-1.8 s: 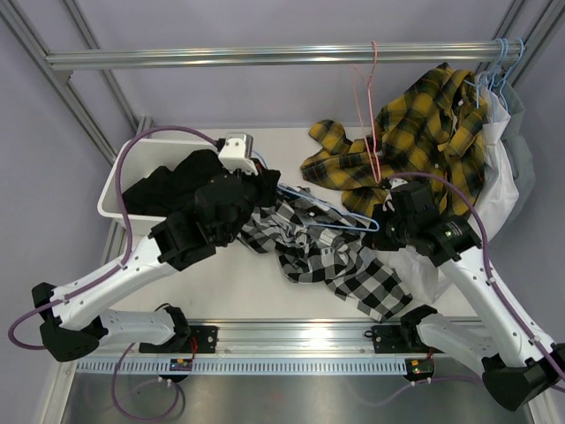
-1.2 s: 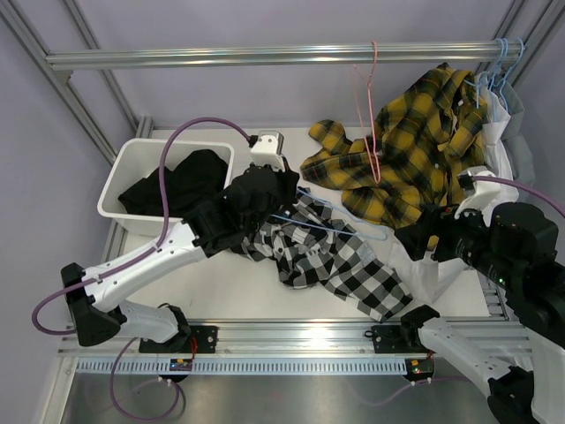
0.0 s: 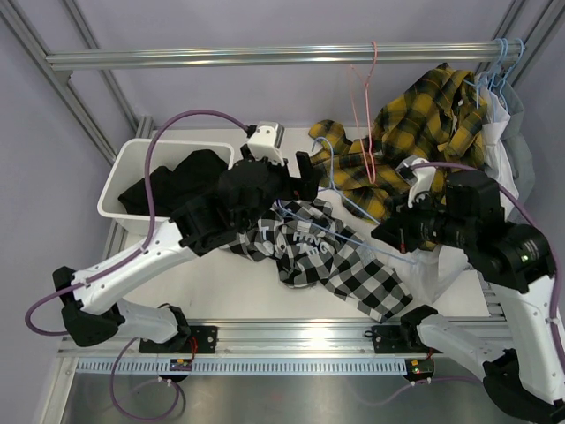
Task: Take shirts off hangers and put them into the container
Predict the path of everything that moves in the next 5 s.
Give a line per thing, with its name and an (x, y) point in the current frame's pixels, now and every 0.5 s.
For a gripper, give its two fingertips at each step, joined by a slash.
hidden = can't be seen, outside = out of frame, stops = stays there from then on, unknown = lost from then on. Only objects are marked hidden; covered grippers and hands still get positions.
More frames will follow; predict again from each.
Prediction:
black and white checkered shirt: (321, 250) (321, 250) (321, 250) (321, 250) (322, 250) (325, 251) (300, 232) (236, 208) (201, 200) (201, 201) (194, 198)
blue wire hanger: (341, 215) (352, 154) (358, 115) stops
robot's left gripper: (284, 164)/(320, 170) (227, 185)/(262, 186) (223, 210)/(257, 212) (230, 220)/(263, 225) (260, 233)/(290, 241) (274, 247)/(302, 254) (278, 227)/(279, 227) (158, 158)/(158, 158) (154, 188)/(154, 188) (144, 196)/(171, 184) (181, 189)/(214, 178)
robot's right gripper: (374, 232)/(374, 232) (400, 198)/(400, 198) (370, 133)/(370, 133) (362, 145)/(362, 145) (361, 161)/(395, 159) (393, 213)/(427, 209) (390, 227)/(424, 221) (389, 218)/(424, 211) (387, 220)/(421, 213) (384, 223)/(418, 216) (380, 220)/(413, 213)

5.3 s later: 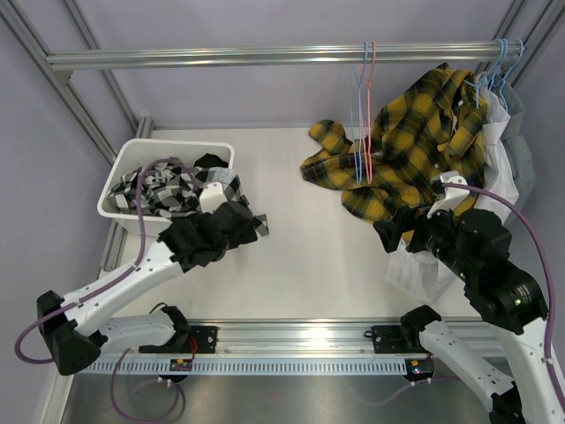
black and white checkered shirt: (185, 195) (184, 194) (180, 192) (177, 189) (177, 184) (172, 186) stops
robot's left gripper: (216, 237)/(248, 228) (221, 240)/(247, 229) (228, 231)/(234, 228) (225, 227)/(225, 227) (186, 178)/(186, 178) (167, 174)/(167, 174) (177, 195)/(178, 194) (151, 176)/(170, 166) (170, 206)/(180, 201) (164, 202)/(182, 194) (146, 195)/(179, 183)
robot's right gripper: (375, 222)/(407, 213) (374, 226)/(405, 216) (374, 229)/(406, 218) (376, 233)/(407, 222) (373, 230)/(404, 220) (375, 230)/(406, 220) (373, 230)/(405, 219) (373, 229)/(404, 219) (373, 231)/(403, 220) (374, 232)/(405, 221) (389, 185)/(427, 182)

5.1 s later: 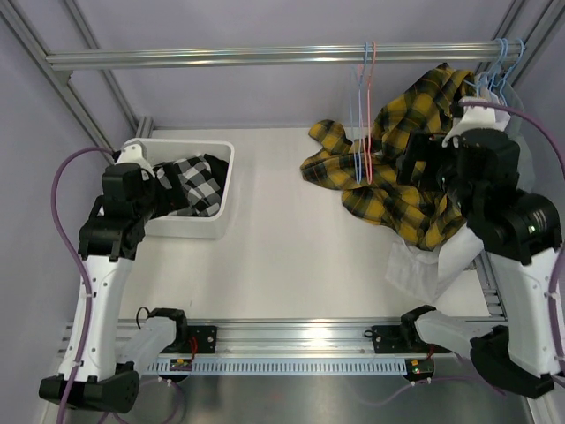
yellow plaid shirt: (411, 159) (409, 159) (408, 159) (406, 159) (403, 159) (400, 159) (395, 170) (387, 186) (369, 211) (355, 212) (346, 209)
blue wire hanger: (477, 102) (476, 100) (474, 99) (469, 98) (463, 98) (457, 97) (452, 117) (439, 148) (386, 185) (344, 194) (323, 194)
pink wire hanger: (366, 117) (364, 117) (362, 117) (363, 117) (364, 117) (365, 117) (365, 117) (364, 117) (352, 115) (357, 115) (360, 117)
robot's left gripper: (152, 201)/(186, 192) (172, 211)/(205, 208) (182, 215)/(214, 215) (183, 216)/(216, 216) (185, 215)/(217, 216) (186, 216)/(218, 216) (187, 215)/(220, 216) (195, 201)/(227, 202) (213, 185)/(244, 187) (258, 179)/(289, 190) (284, 172)/(316, 185)
robot's right gripper: (400, 160)/(441, 162) (456, 139)/(494, 157) (441, 137)/(476, 149) (454, 137)/(492, 147) (432, 140)/(465, 144) (443, 131)/(444, 132) (451, 124)/(452, 124) (430, 180)/(431, 180) (390, 227)/(391, 227) (353, 229)/(353, 229) (336, 223)/(336, 223)

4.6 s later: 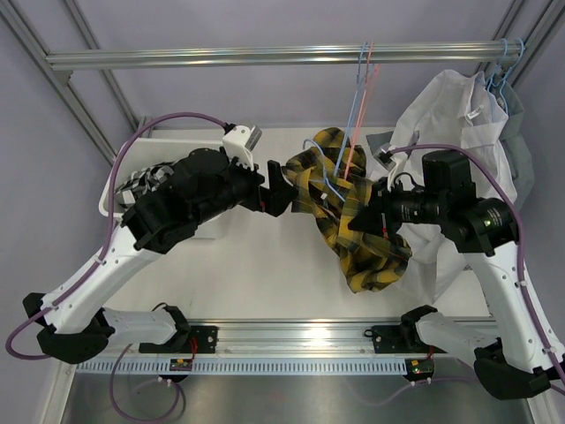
yellow plaid shirt: (352, 210) (343, 209) (343, 214) (343, 219) (342, 221) (341, 221) (341, 219) (333, 217) (331, 218) (329, 219) (326, 221)
blue wire hanger: (334, 194) (319, 194) (319, 199) (320, 205) (328, 207) (327, 207) (312, 207) (300, 208) (302, 210) (306, 211) (309, 215)
robot's left gripper: (266, 179)/(297, 191) (293, 171)/(322, 182) (310, 172)/(310, 172) (309, 177)/(309, 177) (314, 173)/(315, 173) (310, 174)/(311, 174) (287, 173)/(288, 173) (268, 173)/(268, 173) (264, 171)/(264, 171) (272, 162)/(273, 162) (261, 171)/(262, 171)
robot's right gripper: (350, 225)/(351, 225) (334, 222)/(334, 222) (332, 230)/(332, 229) (346, 226)/(369, 210) (338, 233)/(361, 227) (331, 221)/(338, 220) (359, 211)/(359, 211) (373, 218)/(373, 218) (366, 227)/(366, 227) (376, 237)/(376, 237) (372, 235)/(372, 235)

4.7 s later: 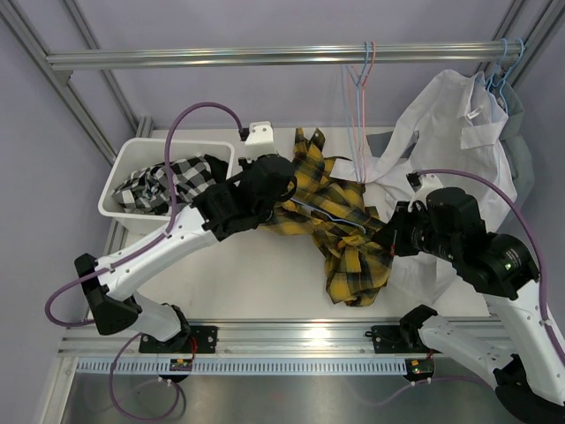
yellow plaid shirt: (328, 219) (324, 221) (320, 223) (318, 225) stops
blue wire hanger: (307, 212) (309, 217) (312, 222) (315, 223) (320, 222) (326, 223) (333, 227) (341, 222) (345, 209) (350, 195) (353, 176)
robot's left gripper: (269, 167)/(270, 167) (262, 169)/(262, 169) (287, 177)/(288, 177) (297, 177)/(298, 177) (312, 172)/(313, 173) (290, 172)/(324, 174) (270, 179)/(304, 182) (248, 159)/(281, 157) (232, 172)/(266, 168) (225, 196)/(259, 195) (241, 199)/(273, 203)
robot's right gripper: (377, 236)/(377, 236) (367, 239)/(367, 239) (361, 248)/(376, 245) (370, 239)/(393, 227) (343, 236)/(350, 232) (353, 240)/(353, 240) (365, 236)/(365, 236) (365, 243)/(365, 243) (377, 224)/(377, 224) (392, 208)/(392, 208) (378, 200)/(378, 200)

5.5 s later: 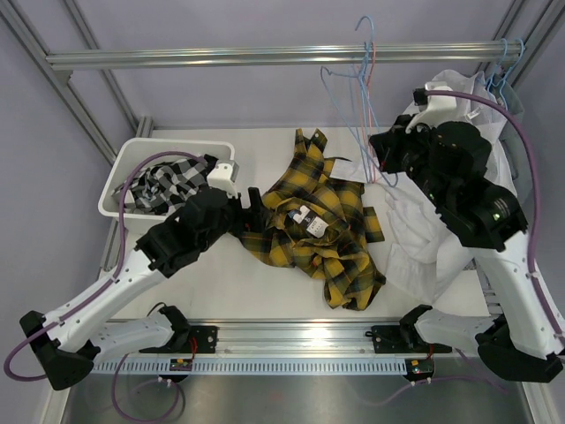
yellow plaid shirt: (316, 225) (316, 225) (316, 225) (316, 225) (302, 219) (277, 209) (253, 198) (235, 199) (237, 201) (234, 201) (232, 200)
blue wire hanger: (360, 108) (351, 117) stops
robot's left gripper: (236, 207)/(268, 210) (230, 215)/(262, 218) (241, 220)/(271, 226) (281, 228)/(311, 235) (294, 241)/(320, 245) (288, 237)/(288, 237) (200, 156)/(201, 156) (161, 174)/(162, 173) (169, 192)/(174, 189) (142, 180)/(173, 166) (215, 219)/(249, 212)
robot's right gripper: (375, 137)/(375, 137) (359, 142)/(359, 142) (345, 149)/(370, 149) (396, 189)/(431, 186) (398, 226)/(431, 223) (397, 232)/(430, 229) (388, 222)/(422, 217) (386, 221)/(420, 215) (385, 223)/(418, 216) (382, 222)/(416, 215) (377, 221)/(409, 212)

